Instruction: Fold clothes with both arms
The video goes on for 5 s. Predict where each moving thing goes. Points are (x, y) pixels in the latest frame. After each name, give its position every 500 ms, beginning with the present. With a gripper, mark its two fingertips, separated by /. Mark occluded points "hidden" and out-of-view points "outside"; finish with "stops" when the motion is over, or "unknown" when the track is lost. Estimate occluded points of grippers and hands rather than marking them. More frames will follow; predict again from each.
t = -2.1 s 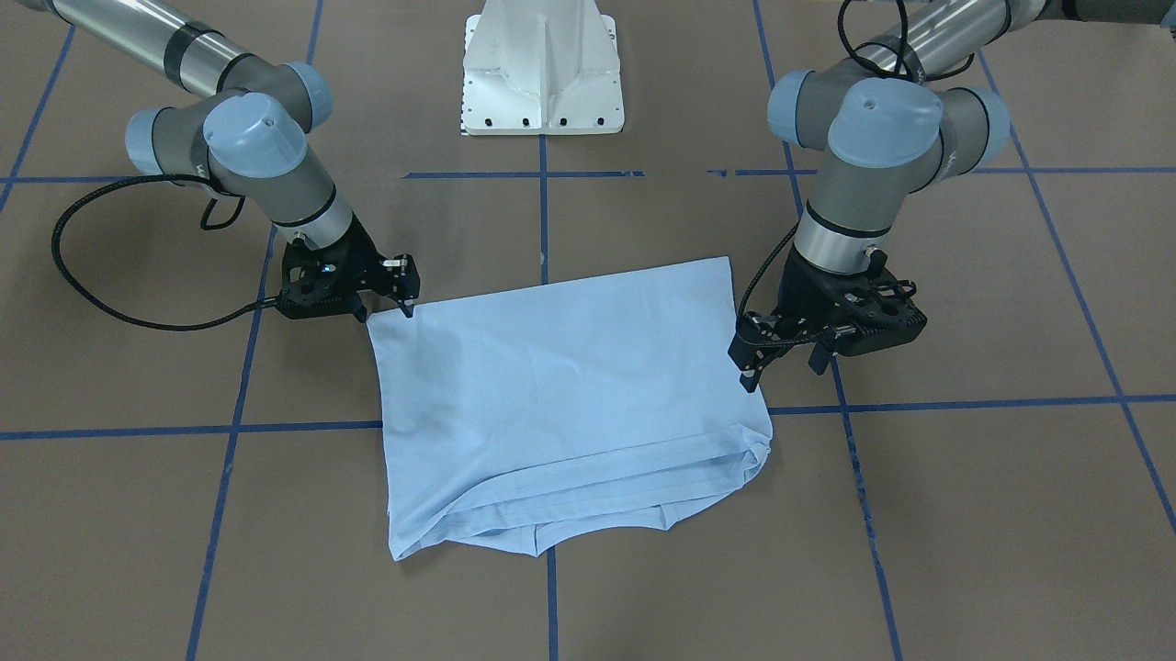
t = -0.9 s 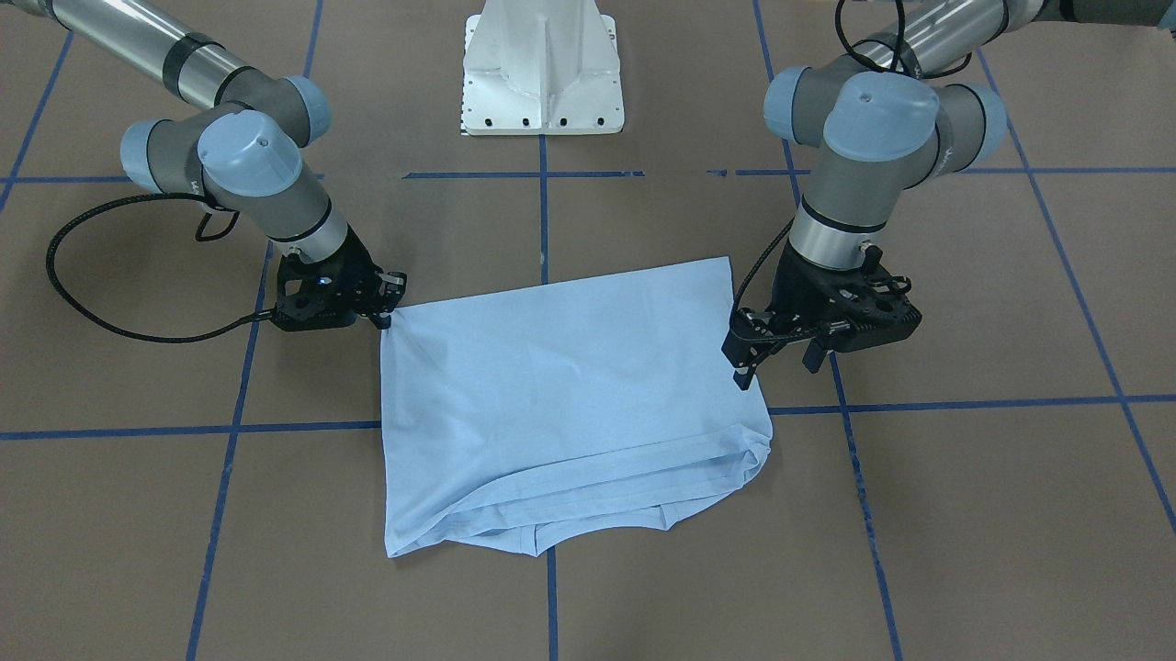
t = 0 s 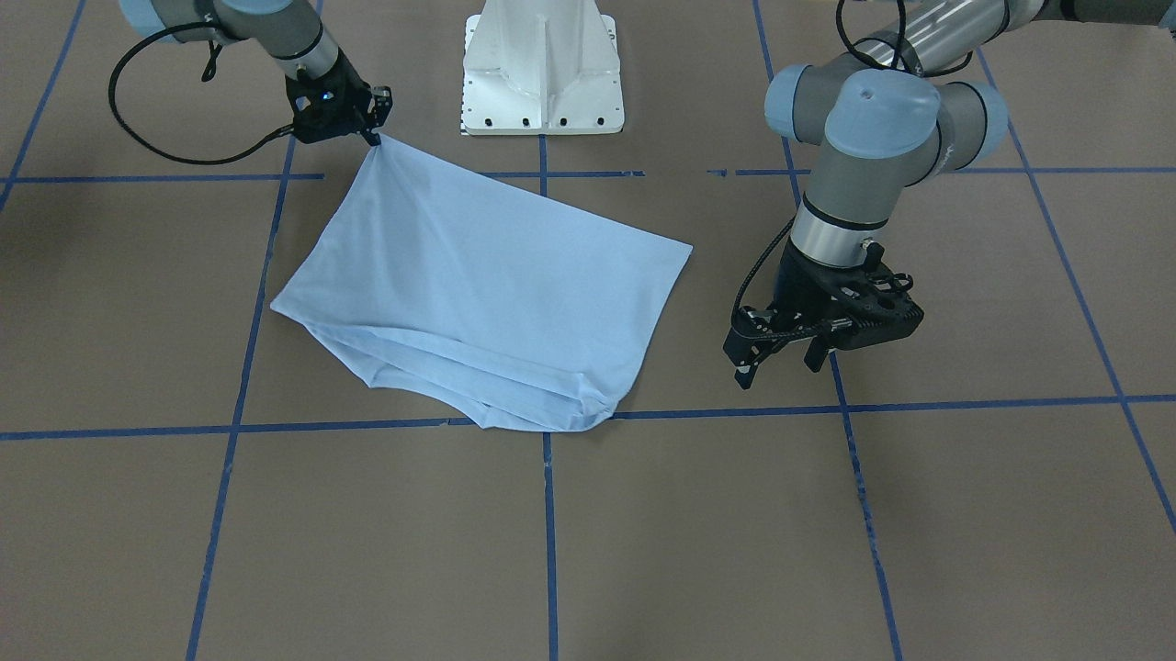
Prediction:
light blue shirt: (481, 294) (479, 289) (476, 283) (474, 279) (474, 278) (474, 277) (489, 291) (510, 314) (544, 368) (547, 376) (551, 384)
robot's left gripper: (808, 372)/(743, 386) (793, 347)/(729, 359) (708, 259)/(660, 278) (685, 226)/(648, 250) (678, 230)/(651, 249) (664, 243)/(663, 244) (665, 264)/(665, 264) (705, 361)/(705, 361) (708, 486)/(707, 486) (693, 534)/(683, 536) (725, 531)/(665, 538)
robot's right gripper: (376, 145)/(376, 145) (406, 107)/(380, 114) (421, 153)/(364, 168) (421, 186)/(362, 201) (423, 192)/(365, 205) (423, 193)/(364, 207) (422, 196)/(363, 209) (418, 200)/(360, 212) (409, 211)/(349, 222) (406, 231)/(346, 239) (435, 286)/(373, 293)

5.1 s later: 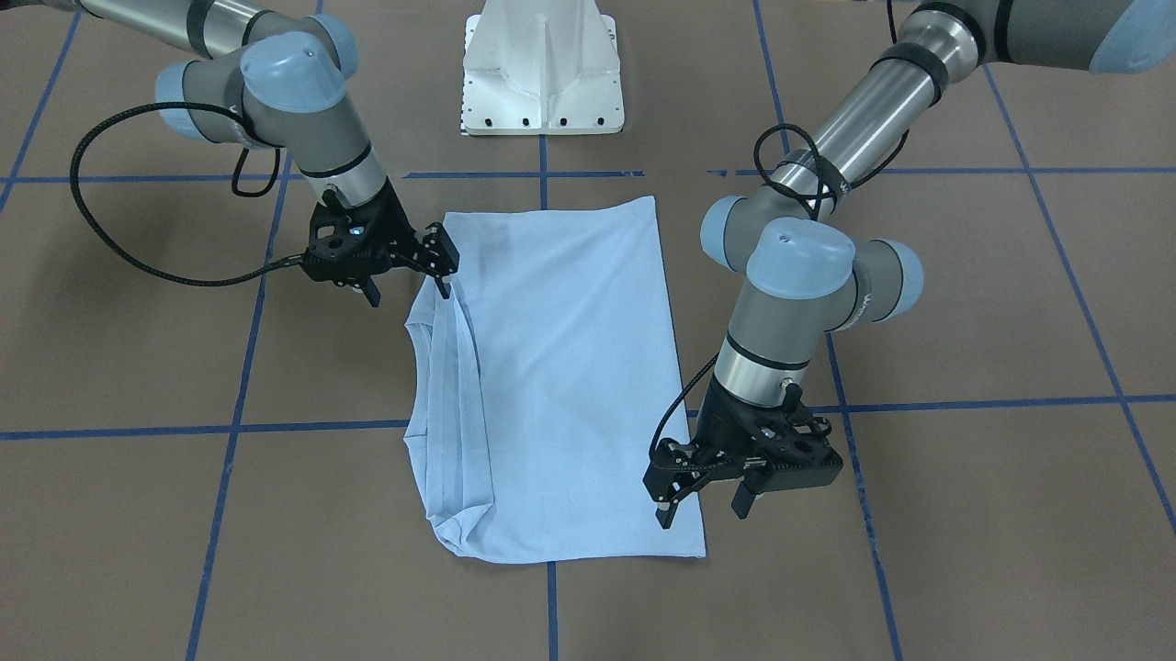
robot's left gripper: (734, 516)/(664, 524) (761, 441)/(688, 444) (760, 419)/(687, 420) (766, 413)/(695, 415) (762, 412)/(692, 413) (759, 411)/(689, 413) (756, 411)/(686, 412) (756, 411)/(685, 412) (751, 398)/(680, 395) (743, 385)/(670, 378) (744, 384)/(670, 377)
robot's right gripper: (445, 296)/(380, 304) (468, 319)/(403, 334) (472, 338)/(409, 356) (473, 342)/(412, 361) (464, 346)/(403, 366) (444, 361)/(381, 381) (422, 374)/(357, 394) (395, 401)/(326, 422) (440, 427)/(370, 450) (461, 442)/(392, 466) (462, 453)/(394, 476)

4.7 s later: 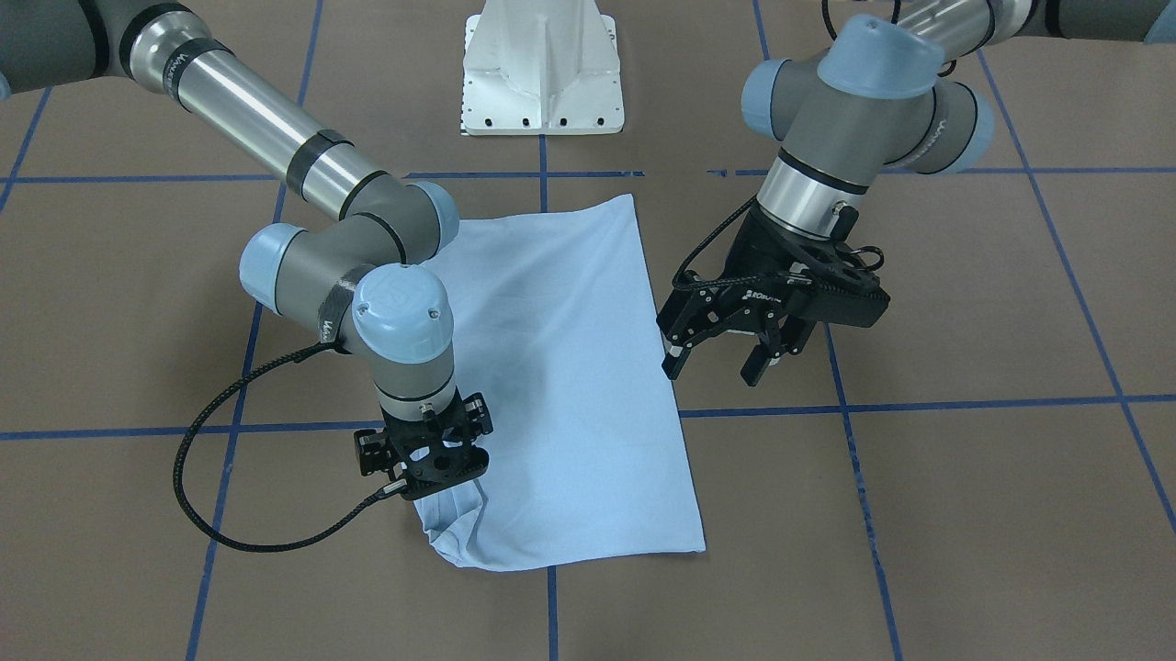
robot's left gripper: (743, 384)/(670, 377) (745, 385)/(671, 378) (743, 384)/(670, 377) (740, 383)/(667, 375) (737, 379)/(664, 371) (720, 298)/(661, 297) (663, 211)/(620, 226) (642, 182)/(604, 205) (640, 194)/(606, 215) (636, 198)/(607, 217) (629, 206)/(613, 216)
robot's right gripper: (463, 449)/(394, 473) (464, 451)/(396, 475) (457, 451)/(390, 475) (404, 488)/(332, 510) (397, 509)/(320, 533) (398, 438)/(320, 464) (358, 321)/(284, 342) (360, 292)/(289, 306) stops

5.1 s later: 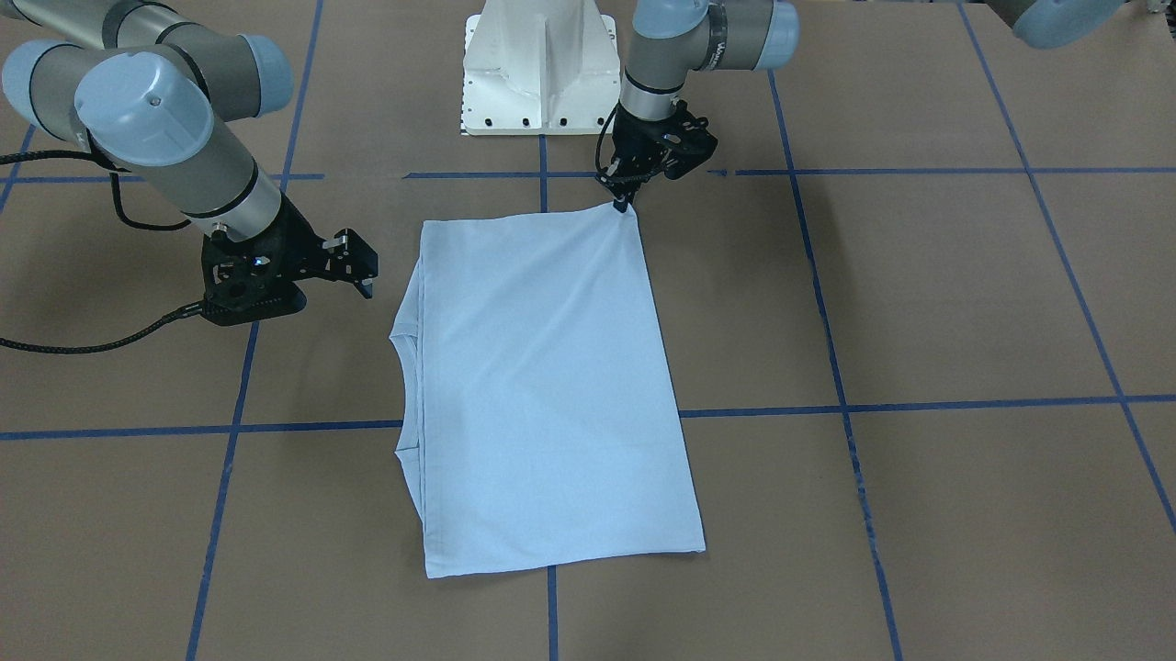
robot's right gripper: (367, 293)/(296, 307) (375, 288)/(305, 299) (443, 244)/(381, 239) (465, 220)/(409, 209) (459, 233)/(404, 220) (462, 238)/(408, 224) (468, 245)/(415, 231) (475, 248)/(421, 234) (475, 250)/(421, 236) (473, 251)/(423, 238) (464, 252)/(434, 244)

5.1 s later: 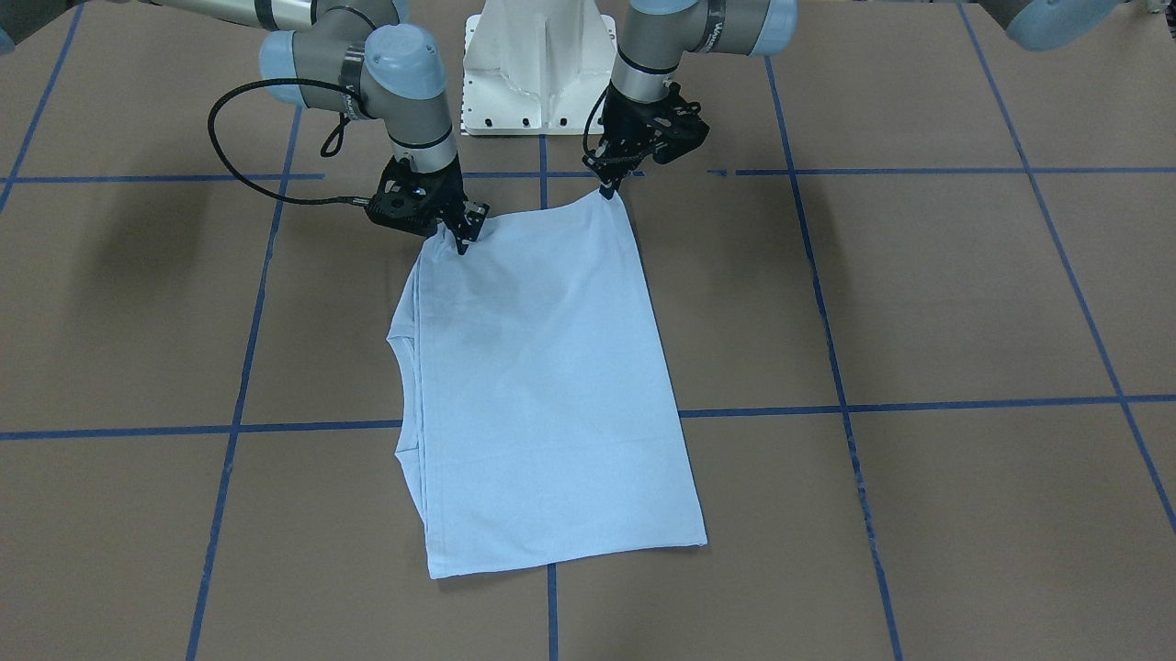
light blue shirt: (544, 387) (543, 367) (542, 346) (540, 326) (545, 321) (551, 319) (551, 329) (548, 347) (545, 365) (544, 375) (544, 375)
robot's left gripper: (607, 199)/(606, 199) (608, 199)/(607, 200) (610, 199)/(608, 200) (603, 140)/(601, 141) (605, 92)/(604, 93) (624, 133)/(622, 133) (640, 213)/(638, 213) (657, 280)/(655, 280) (677, 372)/(669, 376) (740, 397)/(685, 418) (865, 399)/(798, 411)
robot's right gripper: (462, 252)/(435, 245) (455, 245)/(452, 244) (456, 240)/(453, 240) (460, 191)/(456, 191) (464, 151)/(461, 151) (464, 207)/(460, 206) (485, 295)/(481, 294) (485, 354)/(482, 353) (497, 421)/(484, 416) (497, 470)/(439, 441) (424, 487)/(353, 469)

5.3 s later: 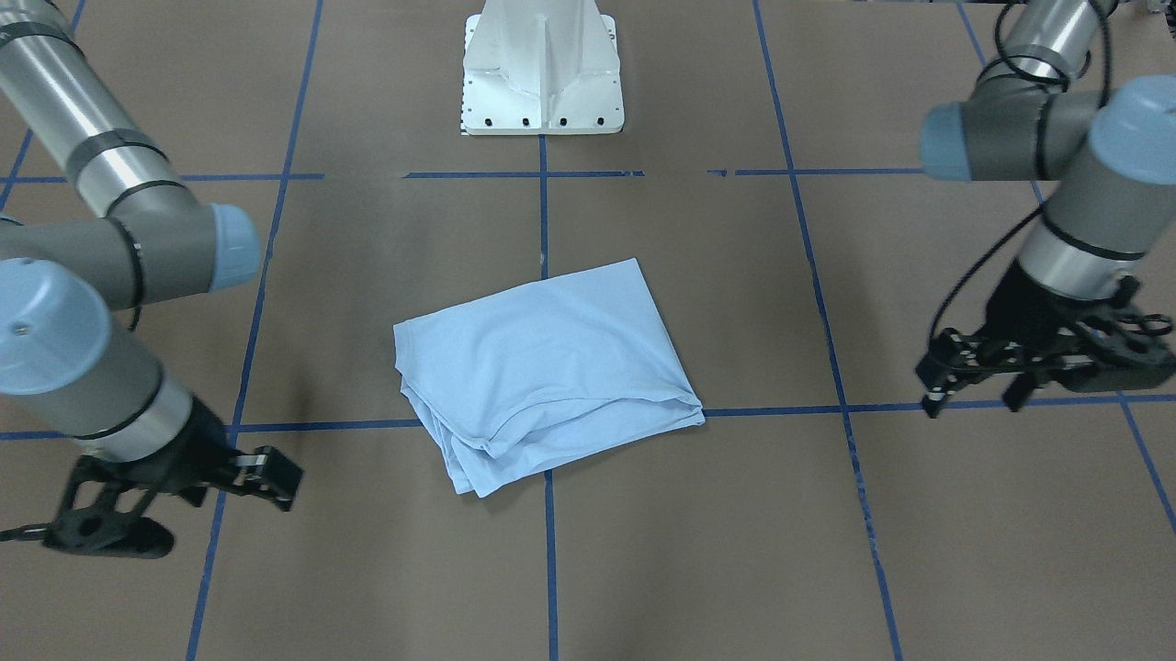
robot's left gripper: (1013, 410)/(936, 414) outside outside outside outside outside outside stops
robot's right gripper: (288, 501)/(207, 497) outside outside outside outside outside outside outside outside stops

